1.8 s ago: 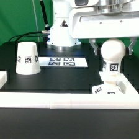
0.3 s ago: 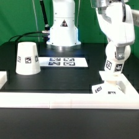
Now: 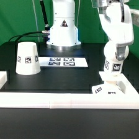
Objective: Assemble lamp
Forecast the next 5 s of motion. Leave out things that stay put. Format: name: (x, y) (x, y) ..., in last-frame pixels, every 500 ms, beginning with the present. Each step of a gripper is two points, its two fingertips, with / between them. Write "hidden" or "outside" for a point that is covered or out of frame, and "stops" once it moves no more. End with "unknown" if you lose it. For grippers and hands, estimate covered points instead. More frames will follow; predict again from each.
white lamp bulb: (115, 57) (112, 57) (112, 57) (112, 57) (111, 57) (110, 57) (110, 57) (112, 57) (113, 58) (114, 58) (113, 58)
gripper: (115, 51)/(120, 58) (108, 52)/(124, 58) (104, 54)/(128, 56) (98, 56)/(127, 55) (99, 58)/(125, 54) (100, 58)/(121, 54) (100, 58)/(122, 55) (100, 56)/(123, 57) (104, 55)/(123, 59) (107, 54)/(120, 60) (105, 54)/(124, 61)

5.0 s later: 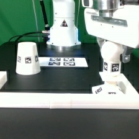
gripper: (105, 54)/(124, 61) (101, 56)/(127, 59) (99, 58)/(127, 57) (101, 59)/(127, 56) (104, 59)/(124, 54) (107, 59)/(120, 54) (106, 59)/(121, 55) (102, 58)/(125, 56) (102, 56)/(125, 58) (105, 55)/(124, 60) (108, 55)/(123, 60)

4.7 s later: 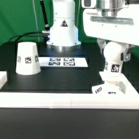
gripper: (106, 55)/(123, 60) (110, 55)/(124, 60) (104, 55)/(129, 59) (102, 57)/(130, 57) (101, 58)/(127, 55) (105, 60)/(123, 54) (108, 60)/(120, 54) (108, 59)/(119, 54) (104, 58)/(123, 55) (101, 57)/(125, 57) (101, 56)/(125, 58)

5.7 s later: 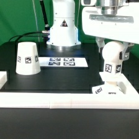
gripper: (105, 54)/(122, 59) (110, 54)/(119, 59) (111, 53)/(121, 60) (105, 56)/(125, 61) (100, 58)/(126, 60) (100, 58)/(128, 58) (102, 59)/(127, 56) (105, 60)/(124, 55) (107, 60)/(122, 55) (104, 59)/(123, 56) (100, 57)/(124, 57)

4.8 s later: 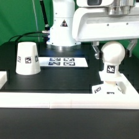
white lamp bulb: (112, 59) (111, 58) (109, 57) stops
white lamp base: (109, 88) (108, 87) (107, 86) stops
gripper: (102, 58)/(124, 57) (98, 56)/(121, 57) (95, 55)/(123, 57) (88, 42)/(117, 44) (84, 38)/(112, 39) (84, 38)/(112, 39) (73, 38)/(101, 37) (62, 38)/(91, 37) (36, 43)/(63, 43) (31, 45)/(58, 46) (34, 42)/(58, 42)

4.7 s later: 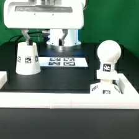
white conical lamp shade: (28, 59) (28, 59) (28, 59) (28, 59) (28, 59) (28, 59) (28, 59) (30, 59) (29, 57) (33, 52) (38, 47)
gripper: (32, 45)/(58, 45) (33, 41)/(56, 41) (34, 40)/(56, 40) (34, 40)/(54, 40) (29, 42)/(50, 42) (28, 46)/(49, 46) (28, 49)/(48, 49) (34, 49)/(42, 49) (38, 49)/(39, 49) (41, 46)/(42, 46) (51, 36)/(52, 36)

